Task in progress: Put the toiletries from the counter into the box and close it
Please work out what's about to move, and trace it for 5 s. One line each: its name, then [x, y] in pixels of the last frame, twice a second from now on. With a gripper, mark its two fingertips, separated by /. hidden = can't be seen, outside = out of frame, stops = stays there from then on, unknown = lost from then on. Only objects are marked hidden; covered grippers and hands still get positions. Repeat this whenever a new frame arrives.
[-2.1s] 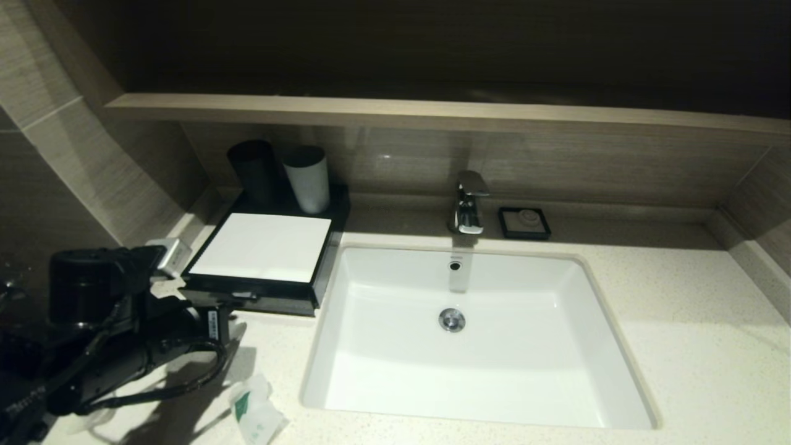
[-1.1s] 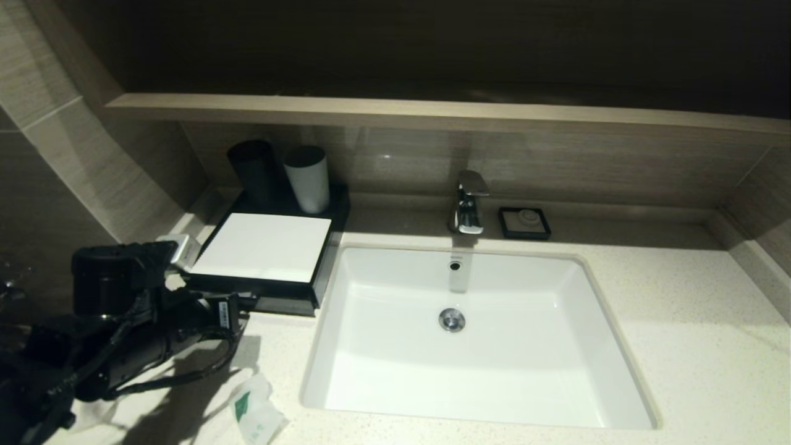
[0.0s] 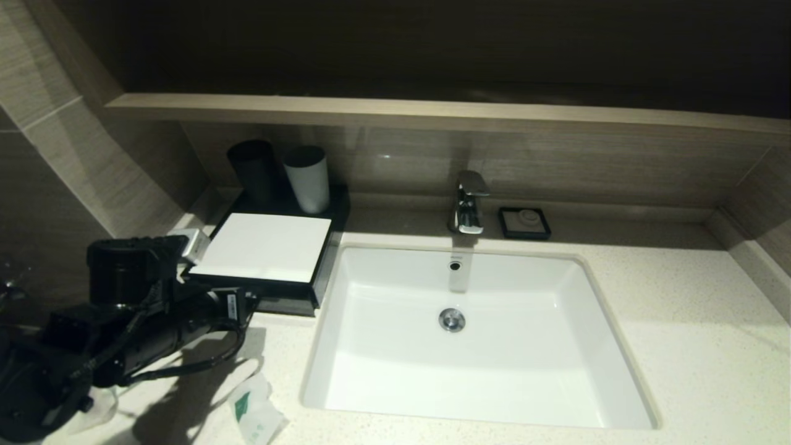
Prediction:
black box drawer: [255, 277] [255, 277] [255, 277] [255, 277] [255, 277] [255, 277] [255, 277] [254, 278] [252, 283] [249, 290] [246, 296]
robot's left gripper: [238, 294]/[240, 294] [240, 297]/[241, 297] [242, 293]/[243, 293] [243, 291]/[244, 290] [244, 292]/[246, 292] [246, 292]/[248, 292] [247, 293]/[249, 293] [247, 295]/[249, 295] [245, 301]/[246, 301] [239, 306]/[241, 307] [239, 317]/[241, 317]

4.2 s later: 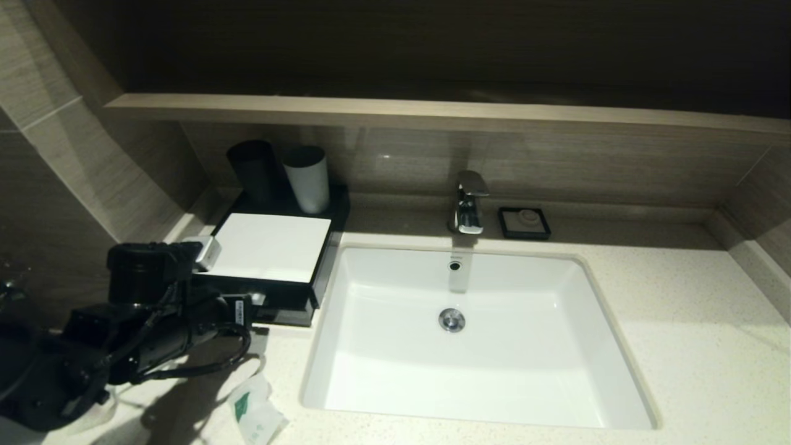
black box drawer: [251, 286] [248, 292] [245, 299] [241, 307] [238, 314] [235, 321] stops
robot's left gripper: [243, 302]/[244, 302] [240, 310]/[242, 310] [238, 321]/[240, 321] [233, 330]/[234, 330] [227, 339]/[229, 339] [223, 350]/[224, 350] [219, 356]/[221, 356] [213, 363]/[215, 363] [197, 368]/[199, 369] [122, 388]/[124, 388] [65, 402]/[68, 402]

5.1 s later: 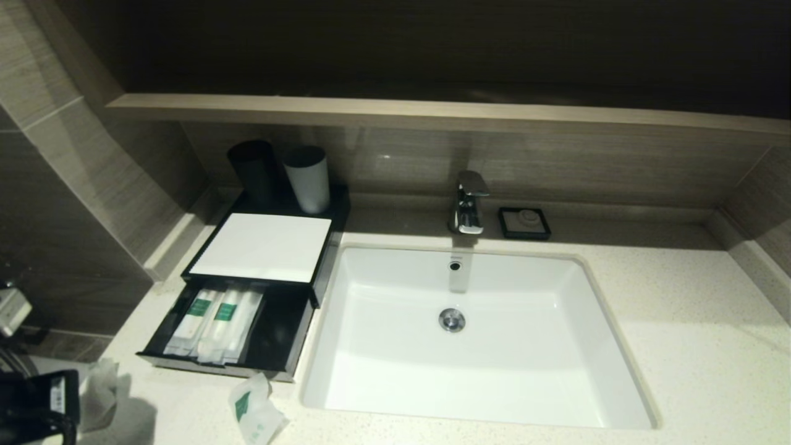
robot's left gripper: [63, 403]/[66, 403] [55, 408]/[58, 407] [37, 413]/[80, 397] [39, 421]/[114, 393] [38, 419]/[123, 386] [47, 418]/[132, 383] [47, 417]/[133, 383] stops

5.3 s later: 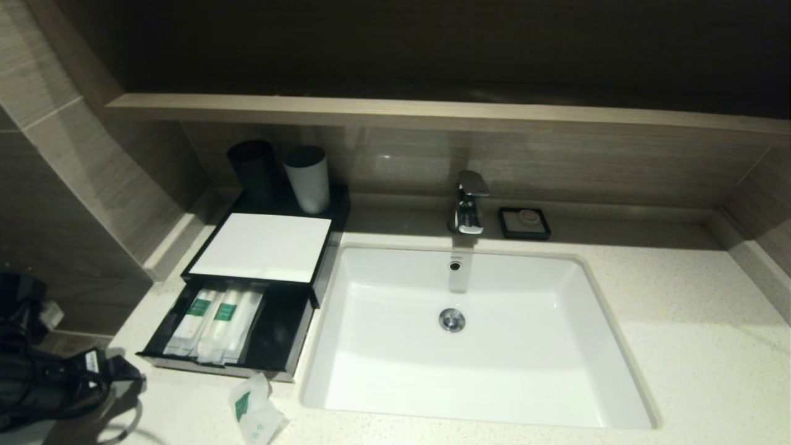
small white toiletry packet: [94, 396] [96, 393] [97, 390] [95, 378] [95, 344] [144, 276] [225, 265] [248, 284] [251, 298] stops
robot's left gripper: [54, 416]/[136, 380] [68, 410]/[122, 386] [94, 399]/[97, 398] [91, 394]/[93, 393] [90, 350]/[92, 349] [141, 282]/[143, 282] [221, 267]/[223, 267] [251, 289]/[253, 289] [249, 306]/[251, 306] [254, 312]/[256, 312] [256, 318]/[258, 318]

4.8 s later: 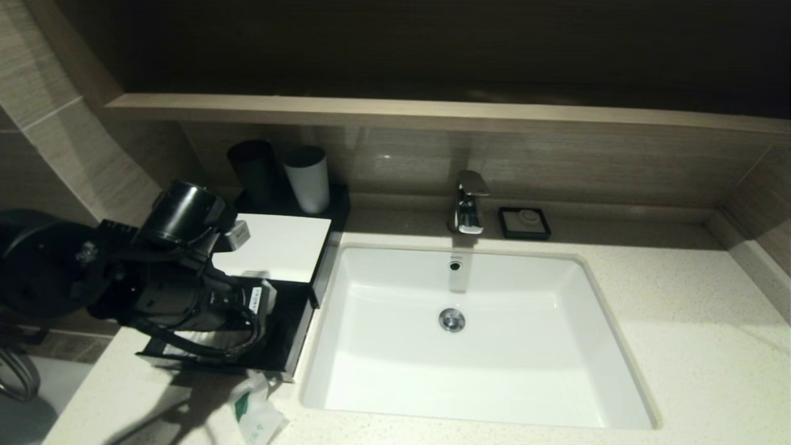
small white toiletry packet: [255, 303] [257, 300] [259, 298] [260, 298] [262, 297] [263, 297] [261, 296] [262, 296] [266, 293] stops
robot's left gripper: [254, 317]/[256, 317] [259, 318]/[261, 318] [264, 316]/[266, 316] [264, 322]/[266, 322] [268, 318]/[270, 318] [269, 319]/[271, 319] [263, 323]/[265, 323] [263, 320]/[265, 320] [264, 327]/[265, 327] [270, 318]/[271, 318] [277, 310]/[279, 310]

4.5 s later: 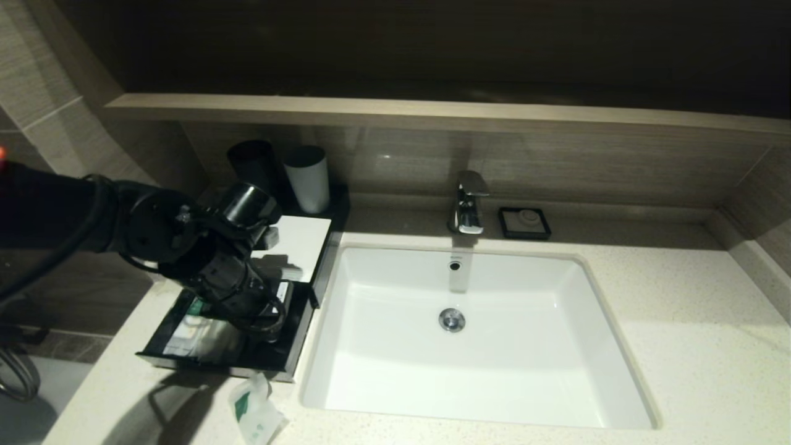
robot's left gripper: [269, 318]/[271, 318] [277, 310]/[278, 310] [281, 307]/[282, 307] [282, 303]/[284, 303] [264, 302]/[296, 304] [247, 295]/[297, 298] [230, 290]/[291, 293] [194, 290]/[255, 290] [182, 344]/[185, 344] [185, 395]/[187, 395] [201, 402]/[203, 402]

